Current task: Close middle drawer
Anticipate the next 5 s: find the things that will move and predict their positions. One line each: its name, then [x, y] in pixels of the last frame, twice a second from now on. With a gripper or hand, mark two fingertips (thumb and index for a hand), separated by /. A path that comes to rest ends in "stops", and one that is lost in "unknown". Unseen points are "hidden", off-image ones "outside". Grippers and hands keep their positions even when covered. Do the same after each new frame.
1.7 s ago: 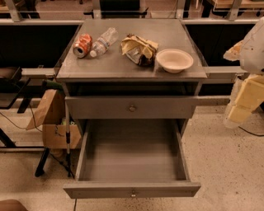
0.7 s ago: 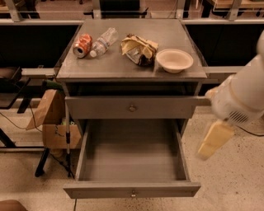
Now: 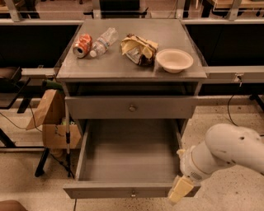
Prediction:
robot gripper: [177, 152]/[171, 202] [176, 151]/[169, 200] [174, 153]/[168, 199] [172, 158]/[168, 200] [170, 161]/[166, 200] [167, 164]/[163, 196] [164, 172]/[161, 192] [162, 178]/[161, 190] stops

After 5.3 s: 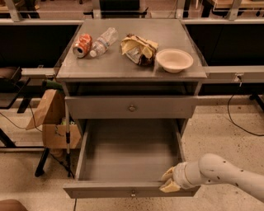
black VR controller: hidden hidden hidden hidden hidden hidden hidden hidden hidden [3, 118] [9, 104]
robot gripper: [161, 179]/[160, 190] [162, 170]/[161, 194] [162, 161]/[161, 198] [164, 165]/[164, 203] [169, 192]/[172, 209] [180, 205]/[181, 209] [182, 205]/[182, 207] [178, 198]/[179, 201] [178, 198]/[179, 201] [177, 196]/[178, 199] [177, 193]/[178, 196]
human hand: outside outside outside outside outside outside outside [0, 182]/[3, 182] [0, 150]/[3, 150] [0, 133]/[13, 131] [6, 115]/[27, 111]

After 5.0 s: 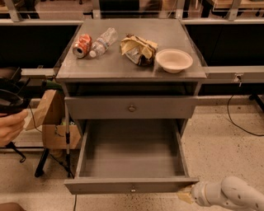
gray wooden drawer: [132, 156] [132, 155] [132, 154] [132, 153] [132, 152] [132, 152] [132, 152] [132, 151] stops
black VR controller: [9, 104] [14, 100] [15, 97] [14, 92] hidden hidden hidden hidden hidden hidden hidden
robot gripper: [177, 193]/[178, 196] [176, 191]/[177, 194] [174, 189]/[176, 192] [174, 187]/[175, 191] [173, 185]/[174, 189] [172, 184]/[173, 188] [171, 184]/[173, 188] [171, 184]/[173, 187] [172, 183]/[173, 187] [169, 182]/[171, 186] [168, 181]/[170, 184]
human hand: [6, 115]/[27, 111] [17, 110]/[35, 108] [19, 107]/[36, 105] [19, 101]/[36, 99] outside outside outside outside outside outside outside

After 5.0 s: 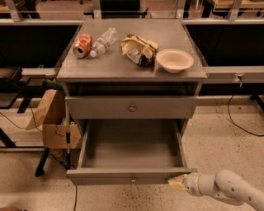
gray wooden drawer: [132, 150] [132, 149] [132, 148] [132, 147] [132, 146] [132, 146] [132, 145] [133, 144] [132, 143] stops
black VR controller: hidden hidden hidden hidden [2, 117] [5, 113] [7, 108] [9, 102] [8, 97] [9, 96] [11, 98]
robot gripper: [168, 181]/[170, 184] [166, 179]/[168, 183] [166, 177]/[167, 181] [166, 175]/[168, 179] [166, 174]/[168, 178] [167, 173]/[168, 176] [167, 171]/[169, 176] [165, 171]/[166, 175] [165, 169]/[166, 173] [165, 168]/[166, 172] [165, 166]/[166, 170]
human hand: outside outside outside outside [0, 122]/[11, 122] [5, 119]/[19, 118] [8, 115]/[22, 115] [11, 109]/[24, 108] [11, 103]/[24, 104] [13, 101]/[25, 101] [15, 104]/[28, 104]

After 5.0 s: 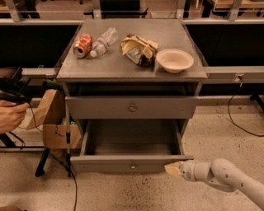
black VR controller: [11, 98] [16, 103] [23, 101] [21, 91] hidden hidden hidden hidden hidden hidden hidden
robot gripper: [165, 166]/[166, 170] [165, 166]/[166, 170] [165, 165]/[166, 169] [166, 164]/[167, 168] [166, 163]/[167, 167] [166, 163]/[168, 167] [167, 162]/[167, 167] [166, 162]/[167, 166] [165, 161]/[166, 165] [165, 159]/[166, 163] [164, 158]/[165, 162]
human hand: [15, 104]/[28, 104] [21, 110]/[34, 110] [28, 108]/[43, 108] [27, 99]/[42, 97] outside outside outside outside outside outside outside

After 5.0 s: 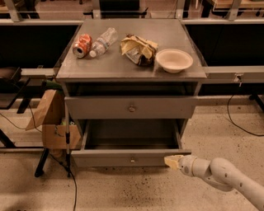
black VR controller: hidden hidden hidden [3, 113] [7, 118] [9, 123] hidden hidden hidden hidden hidden
robot gripper: [164, 158]/[165, 162] [163, 156]/[164, 160] [162, 153]/[163, 157] [162, 151]/[163, 155] [163, 149]/[164, 153] stops
human hand: outside outside outside [2, 117]/[15, 119] [8, 125]/[22, 127] [8, 133]/[18, 135] [0, 142]/[2, 144] outside outside outside outside

